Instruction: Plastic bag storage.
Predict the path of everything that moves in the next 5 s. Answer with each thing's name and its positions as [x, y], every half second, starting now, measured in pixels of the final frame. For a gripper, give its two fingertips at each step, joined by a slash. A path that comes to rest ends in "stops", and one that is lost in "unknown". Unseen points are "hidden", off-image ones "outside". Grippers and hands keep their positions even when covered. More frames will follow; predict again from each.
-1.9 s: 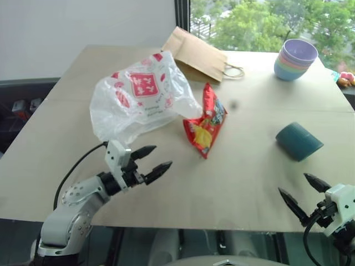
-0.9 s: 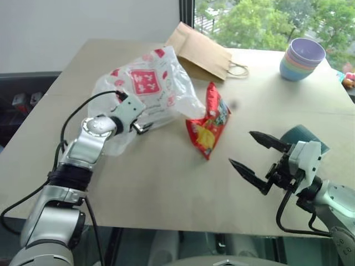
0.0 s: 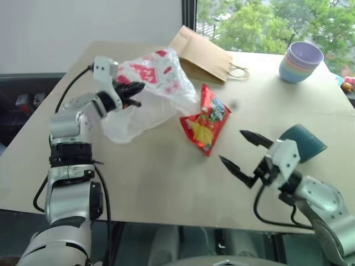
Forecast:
red chip packet: [206, 121] [206, 120] [204, 119] [207, 118] [216, 111] [221, 106] [222, 105] [215, 99] [204, 92] [186, 91] [165, 93]
left gripper: [143, 83]/[145, 85] [147, 81]/[148, 83] [148, 81]/[150, 83] [148, 83]/[150, 85] [149, 86]/[152, 88] [153, 89]/[155, 90] [152, 89]/[154, 90] [156, 85]/[159, 86] [160, 77]/[162, 79] [163, 77]/[165, 79] [166, 78]/[168, 80]
right gripper: [219, 155]/[240, 131] [207, 150]/[227, 130] [198, 145]/[215, 133] [199, 146]/[209, 140] [203, 134]/[217, 128] [215, 130]/[228, 122] [214, 124]/[228, 118] [218, 121]/[228, 115] [225, 119]/[228, 116] [207, 111]/[209, 109] [182, 102]/[184, 99]

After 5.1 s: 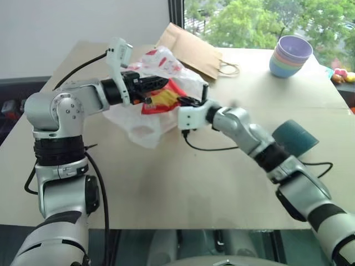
white plastic bag with red print: [154, 96] [155, 97] [144, 95] [142, 94] [144, 93] [141, 97] [141, 99] [157, 103] [166, 104] [165, 104] [163, 103]
red chip packet: [161, 93] [165, 94] [152, 91] [155, 89] [168, 88] [158, 89] [157, 96] [170, 105] [176, 106] stops
dark teal cup: [295, 138] [295, 138] [295, 138] [295, 138] [295, 138] [295, 138] [295, 138] [295, 138] [295, 138] [295, 138] [242, 125]
left gripper: [167, 79]/[169, 80] [153, 85]/[155, 86] [124, 84]/[142, 90] [124, 79]/[142, 88] [156, 85]/[158, 86] [150, 78]/[153, 80] [152, 77]/[154, 79] [179, 76]/[181, 79] [181, 83]/[182, 85] [179, 84]/[181, 86] [177, 80]/[179, 82]
right gripper: [177, 100]/[179, 98] [179, 102]/[180, 100] [166, 96]/[167, 93] [164, 98]/[168, 85] [176, 101]/[180, 90] [164, 98]/[167, 93] [147, 108]/[156, 93] [207, 126]/[222, 103] [275, 136]/[302, 123] [288, 147]/[297, 142] [238, 142]/[242, 139]

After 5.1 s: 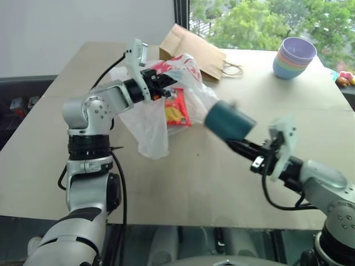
white plastic bag with red print: [163, 103] [158, 105] [155, 113] [153, 116] [150, 112] [150, 113] [148, 113] [146, 114] [144, 115] [142, 114] [141, 112]
dark teal cup: [229, 121] [197, 104] [169, 101] [171, 108] [139, 128] [131, 127] [125, 126] [121, 126] [118, 127] stops
left gripper: [176, 79]/[178, 81] [177, 83]/[179, 86] [174, 89]/[175, 92] [169, 88]/[170, 90] [172, 80]/[174, 82] [163, 79]/[165, 80] [152, 74]/[154, 76] [146, 79]/[148, 80] [142, 95]/[145, 97] [141, 141]/[148, 149] [160, 169]/[168, 175]
right gripper: [225, 141]/[229, 137] [195, 116]/[198, 112] [169, 109]/[172, 105] [175, 117]/[177, 113] [150, 127]/[152, 123] [160, 114]/[165, 106] [175, 98]/[180, 91] [180, 88]/[184, 84] [187, 86]/[190, 83] [192, 84]/[195, 82] [199, 82]/[201, 80]

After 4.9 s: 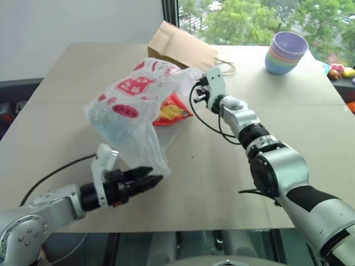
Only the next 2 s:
white plastic bag with red print: [141, 112] [141, 103] [136, 72] [184, 42] [226, 113]
red chip packet: [168, 105] [169, 101] [165, 84] [214, 54] [218, 118]
dark teal cup: [115, 127] [119, 122] [126, 102] [172, 86] [190, 110]
left gripper: [153, 168]/[164, 177] [162, 145]/[164, 146] [73, 22]/[78, 21] outside [185, 104]/[187, 105]
right gripper: [197, 83]/[200, 80] [204, 74]/[206, 72] [215, 50]/[217, 47] outside [290, 134]/[292, 132]

